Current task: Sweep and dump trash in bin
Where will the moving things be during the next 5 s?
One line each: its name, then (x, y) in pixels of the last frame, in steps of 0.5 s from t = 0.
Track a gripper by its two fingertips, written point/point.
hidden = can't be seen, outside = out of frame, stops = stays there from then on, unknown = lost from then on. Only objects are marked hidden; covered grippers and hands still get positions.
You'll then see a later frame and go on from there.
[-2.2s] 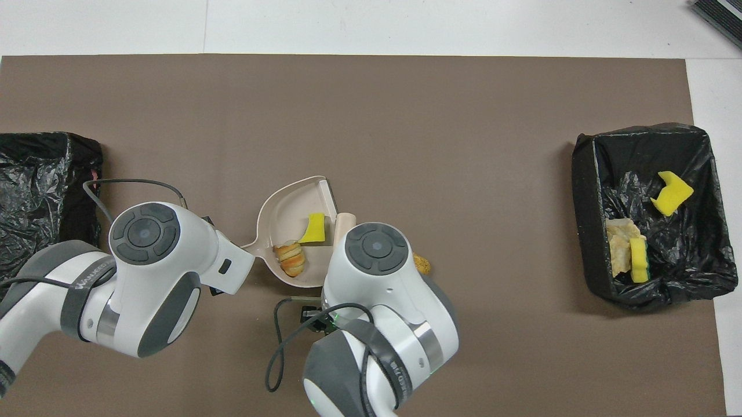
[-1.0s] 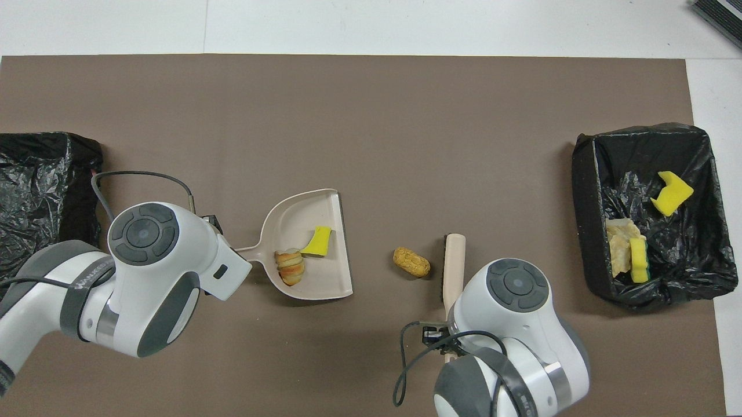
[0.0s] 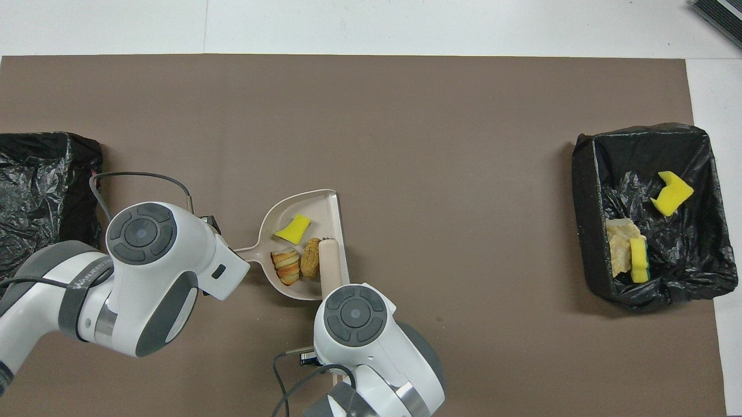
beige dustpan: (292, 246) (279, 234) (246, 208) (152, 181) (38, 187) (0, 213) hidden (0, 232) hidden hidden hidden
beige hand brush: (333, 312) (345, 307) (351, 335) (350, 356) (349, 362) (348, 351) stops
small striped croissant: (285, 266) (277, 256) (245, 232) (158, 208) (47, 213) (0, 237) hidden (27, 222) (34, 219) stops
yellow sponge piece: (293, 229) (280, 218) (240, 194) (142, 171) (43, 168) hidden hidden hidden hidden hidden hidden
brown nugget: (311, 258) (304, 244) (269, 213) (176, 180) (56, 182) (0, 209) hidden (50, 200) (50, 195) stops
robot's left gripper: (221, 265)/(220, 250) (211, 261)/(208, 246) (184, 250)/(177, 236) (87, 238)/(76, 226) outside outside outside outside outside outside outside
robot's right gripper: (346, 358)/(333, 360) (358, 357)/(344, 358) (361, 389)/(348, 390) (360, 403)/(348, 403) (357, 402)/(344, 402) (358, 384)/(345, 384) (362, 333)/(333, 331) (417, 252)/(375, 241) (518, 191)/(475, 179) (618, 191)/(565, 180) (701, 198)/(635, 186)

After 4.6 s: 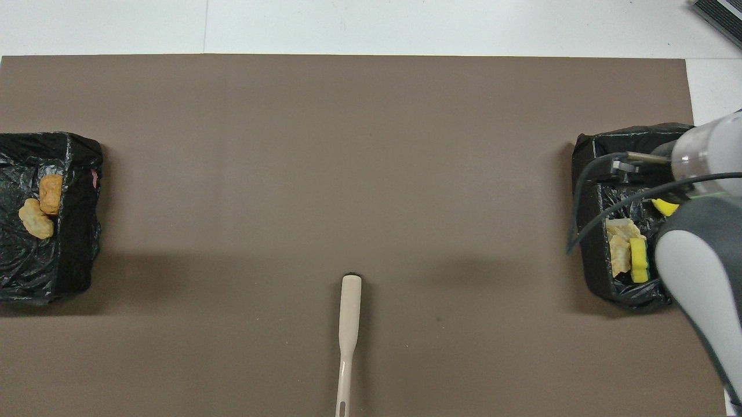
beige dustpan: hidden hidden hidden (5, 160) (69, 132) (210, 139) (320, 147) (353, 153) (363, 160) stops
robot's left gripper: outside outside outside outside outside (163, 210)/(144, 203) (310, 212)/(293, 210) (354, 212)/(339, 210) (363, 215)/(348, 214) (355, 203)/(311, 203) (264, 186)/(213, 187)
robot's right gripper: (644, 191)/(587, 180) (714, 197)/(644, 187) (721, 193)/(650, 186) (708, 195)/(638, 190) stops

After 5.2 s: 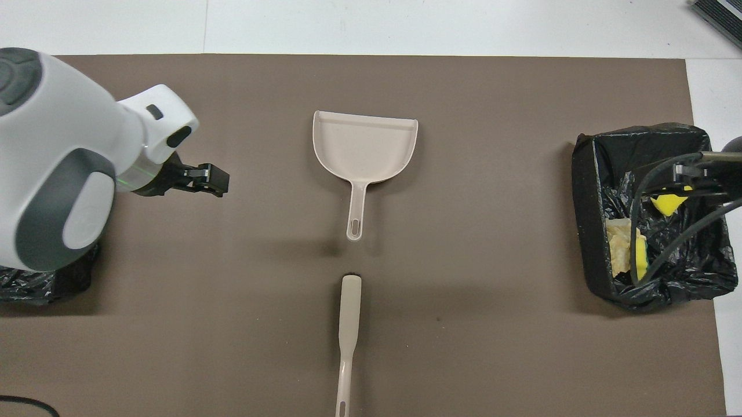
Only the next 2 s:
robot's left gripper: (220, 189)/(167, 188) (121, 208)/(62, 202) (54, 204)/outside (55, 204)/outside (61, 204)/outside

